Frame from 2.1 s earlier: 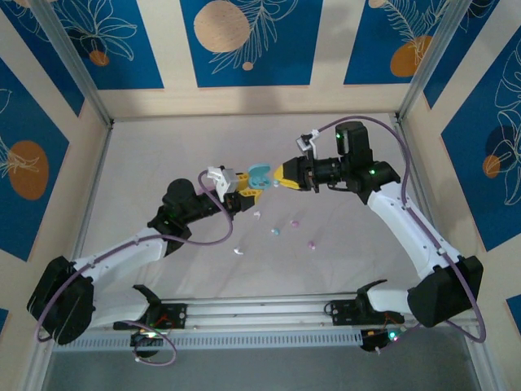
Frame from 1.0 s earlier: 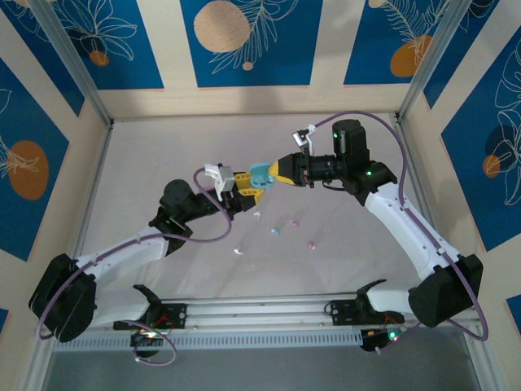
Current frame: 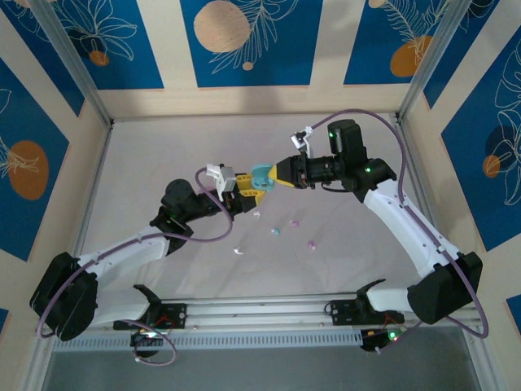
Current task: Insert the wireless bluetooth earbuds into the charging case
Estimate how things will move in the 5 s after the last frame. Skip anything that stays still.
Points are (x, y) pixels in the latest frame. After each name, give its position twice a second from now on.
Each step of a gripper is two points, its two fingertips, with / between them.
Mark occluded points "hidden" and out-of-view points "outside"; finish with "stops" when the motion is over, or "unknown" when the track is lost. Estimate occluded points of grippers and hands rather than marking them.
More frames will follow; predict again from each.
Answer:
blue charging case: (263, 177) (262, 175) (260, 173) (250, 173) stops
blue earbud: (269, 182) (268, 180) (265, 178) (255, 176) stops
blue earbud: (275, 231) (275, 231) (275, 231) (275, 231) (275, 231) (275, 232) (273, 234) (270, 237) (269, 237) (269, 238) (265, 245)
robot's left gripper: (260, 182)/(263, 190) (260, 181)/(263, 189) (257, 178)/(261, 186) (246, 177)/(250, 186) stops
robot's right gripper: (269, 175)/(272, 177) (268, 174)/(271, 176) (275, 167)/(281, 171) (298, 191)/(305, 196) (274, 228)/(283, 230) (271, 224)/(279, 225) (267, 232)/(274, 231) (265, 235)/(274, 234) (262, 231)/(271, 229) (262, 235)/(270, 233) (253, 245)/(260, 242)

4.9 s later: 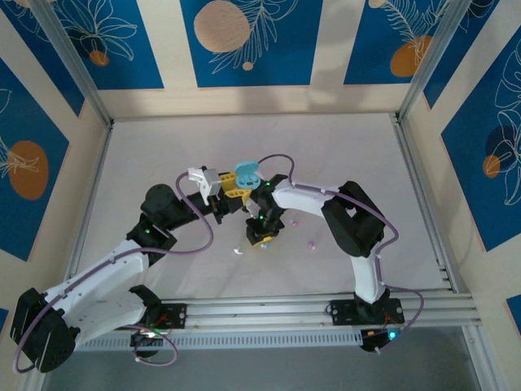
blue earbud: (265, 245) (265, 244) (265, 245) (263, 246) (259, 245) (255, 245) stops
robot's right gripper: (255, 244)/(262, 241) (265, 229)/(275, 229) (258, 241)/(269, 244) (260, 244)/(270, 247) (254, 241)/(263, 242) (249, 241)/(258, 241) (247, 249)/(256, 249) (248, 244)/(257, 243) stops

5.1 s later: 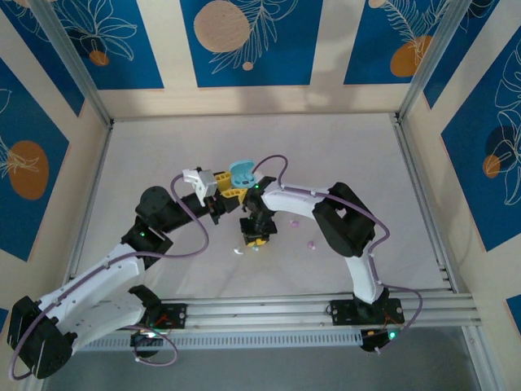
blue charging case: (242, 173) (242, 174) (242, 175) (241, 175) (243, 178) (247, 184) stops
blue earbud: (248, 177) (248, 178) (247, 178) (246, 178) (249, 182) (253, 187) (257, 189) (257, 189) hidden hidden hidden
blue earbud: (256, 248) (256, 243) (257, 240) (264, 235) (269, 221) (275, 202) (262, 190) (252, 190) (249, 190) stops
robot's left gripper: (240, 178)/(245, 187) (239, 179)/(244, 188) (239, 180)/(244, 188) (238, 179)/(244, 188) (236, 185)/(242, 193) (243, 189)/(248, 197) (249, 190)/(254, 198) (249, 188)/(253, 196) stops
robot's right gripper: (252, 245)/(257, 244) (253, 239)/(258, 239) (254, 237)/(259, 236) (260, 232)/(265, 232) (265, 224)/(270, 224) (275, 197)/(279, 198) (256, 182)/(259, 183) (248, 184)/(252, 185) (245, 180)/(249, 181) stops

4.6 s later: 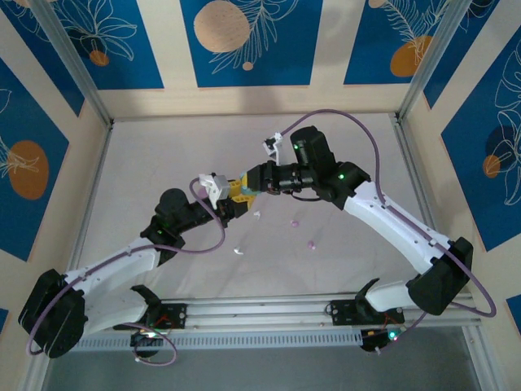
robot's left gripper: (249, 186)/(253, 194) (249, 186)/(253, 193) (249, 186)/(253, 193) (249, 186)/(253, 193) (248, 184)/(253, 192) (249, 184)/(254, 192) (249, 184)/(253, 192) (249, 180)/(253, 188) (252, 177)/(256, 185) stops
robot's right gripper: (243, 183)/(246, 184) (244, 181)/(249, 182) (244, 181)/(250, 182) (245, 181)/(251, 182) (251, 177)/(258, 178) (264, 150)/(271, 153) (253, 168)/(260, 170) (261, 175)/(270, 180) (254, 183)/(259, 189) (253, 177)/(256, 182) (253, 177)/(255, 183)

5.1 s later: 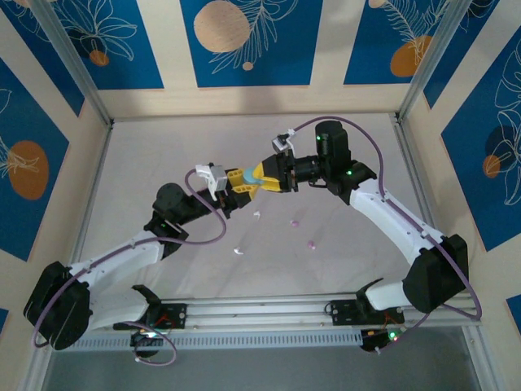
blue charging case: (254, 177) (260, 178) (301, 168) (298, 178) (297, 186) (299, 187) (299, 187) (299, 187) (299, 187) (299, 187) hidden
white charging case: hidden (256, 179) (256, 179) (256, 179) (256, 179) (256, 179) (256, 179) (256, 179) hidden hidden (275, 212)
robot's left gripper: (253, 176)/(257, 184) (250, 172)/(260, 190) (231, 173)/(249, 191) (222, 182)/(242, 194) (219, 185)/(240, 196) (212, 185)/(235, 196) (191, 183)/(216, 187) (186, 183)/(212, 186) (186, 183)/(211, 186) (198, 184)/(217, 185) (205, 184)/(221, 184)
robot's right gripper: (252, 176)/(255, 183) (262, 177)/(263, 182) (299, 166)/(301, 171) (292, 176)/(295, 181) (294, 184)/(299, 190) (301, 177)/(313, 183) (254, 174)/(270, 171) (246, 180)/(262, 172) (248, 183)/(259, 176) (253, 183)/(265, 176) (265, 224)/(281, 224)

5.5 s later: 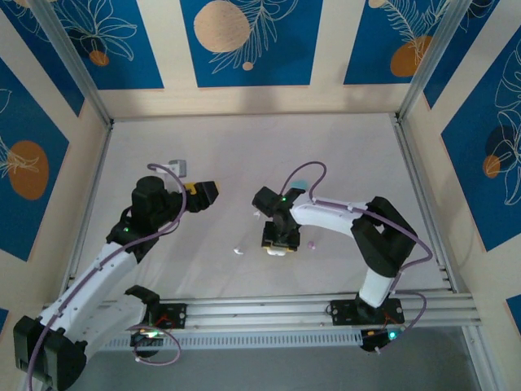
white charging case: (277, 250) (271, 257) hidden hidden hidden hidden hidden (256, 200) (256, 199) stops
robot's left gripper: (199, 184)/(216, 183) (199, 184)/(216, 183) (199, 185)/(216, 184) (198, 186)/(215, 184) (197, 187)/(215, 185) (199, 188)/(216, 187) (230, 192)/(239, 197) (249, 200)/(256, 207) (255, 200)/(261, 205) (256, 201)/(259, 203) (248, 193)/(251, 196)
robot's right gripper: (270, 246)/(286, 248) (264, 251)/(284, 255) (263, 251)/(284, 248) (263, 259)/(278, 246) (265, 262)/(277, 250) (265, 257)/(273, 248) (261, 216)/(267, 203) (256, 210)/(262, 197) (255, 209)/(259, 196) (255, 208)/(259, 195) (272, 190)/(287, 173)

